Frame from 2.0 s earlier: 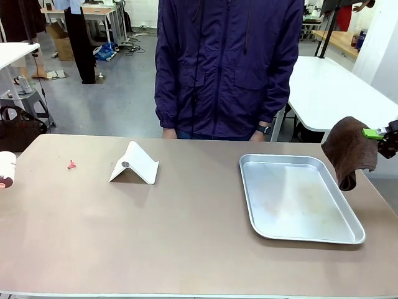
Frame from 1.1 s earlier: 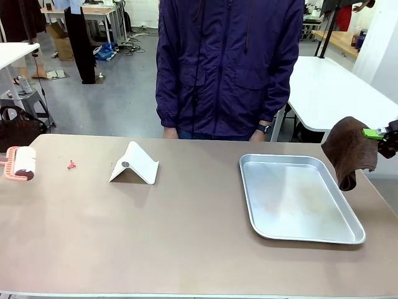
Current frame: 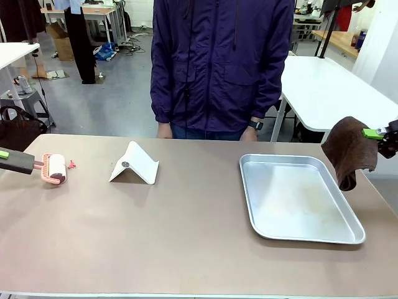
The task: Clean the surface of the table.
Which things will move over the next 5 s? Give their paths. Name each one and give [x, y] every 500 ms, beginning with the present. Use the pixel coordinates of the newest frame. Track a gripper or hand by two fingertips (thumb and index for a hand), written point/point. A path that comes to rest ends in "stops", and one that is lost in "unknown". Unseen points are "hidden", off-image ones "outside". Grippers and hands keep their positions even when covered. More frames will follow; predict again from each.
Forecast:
pink lint roller with black handle: [34, 166] [45, 164] [59, 157] [42, 131] [19, 160] [1, 195] [3, 195] [3, 195] [5, 194] [17, 190] [59, 158]
brown cloth: [349, 149] [349, 149] [349, 149] [349, 149] [349, 149] [349, 149] [349, 149] [349, 149] [341, 147] [300, 136] [246, 145]
small pink scrap: [72, 165] hidden [80, 153] [61, 127] hidden hidden hidden hidden hidden [29, 186] [85, 158]
hand on the left: [172, 141]/[166, 148] [170, 143]/[165, 150] [169, 143]/[164, 151] [171, 143]/[165, 151] [172, 144]/[166, 151] [173, 144]/[167, 151] [175, 145]/[169, 152] [178, 146]/[172, 153] [181, 146]/[175, 154] stops
hand on the right: [239, 143]/[243, 151] [238, 143]/[242, 151] [238, 145]/[241, 152] [239, 145]/[243, 153] [240, 145]/[244, 152] [242, 145]/[246, 152] [245, 145]/[249, 152] [248, 145]/[252, 152] [250, 145]/[254, 152] [252, 145]/[256, 153] [254, 145]/[258, 152]
robot's left gripper: [7, 157]/[4, 163] [20, 157]/[18, 162] [38, 152]/[36, 157] [12, 122]/[13, 128] outside outside outside outside outside outside [17, 134]/[18, 142]
robot's right gripper: [362, 137]/[363, 135] [362, 137]/[363, 135] [362, 137]/[363, 135] [362, 137]/[363, 135] [362, 137]/[363, 135] [362, 137]/[363, 135] [362, 137]/[363, 135] [362, 137]/[363, 135] [362, 137]/[363, 135] [320, 122]/[321, 120] [251, 140]/[251, 138]

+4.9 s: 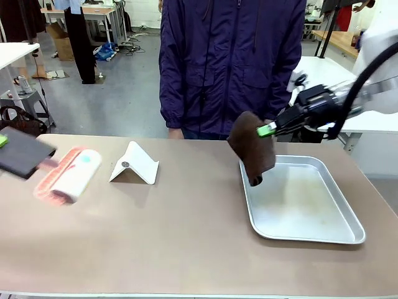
pink lint roller with black handle: [45, 166] [114, 125] [135, 142] [135, 138] [142, 135] [143, 140] [141, 148] [140, 152] stops
brown cloth: [252, 146] [218, 144] [216, 156] [217, 157] [214, 167] [213, 175] [212, 177] [212, 178] [210, 178] [210, 181] [211, 185]
small pink scrap: [71, 167] [142, 123] [159, 143] [158, 140] [162, 138] [160, 145] [156, 153] [154, 157] stops
robot's left gripper: outside/[1, 154] [84, 111]/[83, 118] [113, 128]/[111, 134] [113, 126]/[110, 132] [124, 118]/[120, 123] [129, 125]/[124, 129] [131, 132]/[126, 135] [129, 136]/[124, 139] [130, 138]/[124, 140] [132, 136]/[121, 141] [132, 135]/[117, 143]
robot's right gripper: [260, 135]/[260, 133] [224, 133]/[224, 132] [219, 140]/[219, 138] [220, 141]/[220, 139] [214, 151]/[214, 150] [214, 161]/[213, 159] [213, 162]/[213, 160] [213, 163]/[213, 161] [211, 164]/[211, 163] [210, 167]/[209, 166] [218, 174]/[212, 156]

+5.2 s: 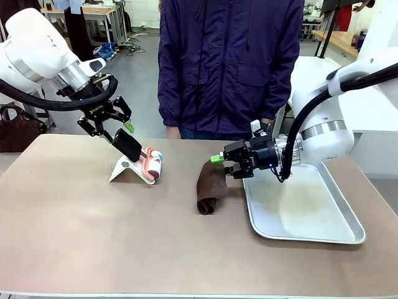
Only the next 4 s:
robot's left gripper: [133, 132]/[114, 141] [123, 124]/[99, 135] [106, 117]/[82, 131] [86, 105]/[70, 128] [66, 133]/[63, 160] [53, 137]/[58, 166] [20, 133]/[31, 163] [19, 130]/[29, 160] [18, 131]/[29, 160]
robot's right gripper: [217, 174]/[212, 161] [221, 181]/[209, 165] [225, 178]/[207, 167] [238, 159]/[219, 145] [238, 158]/[235, 133] [267, 168]/[274, 139] [324, 179]/[341, 151] [344, 192]/[361, 164] [344, 191]/[361, 164]

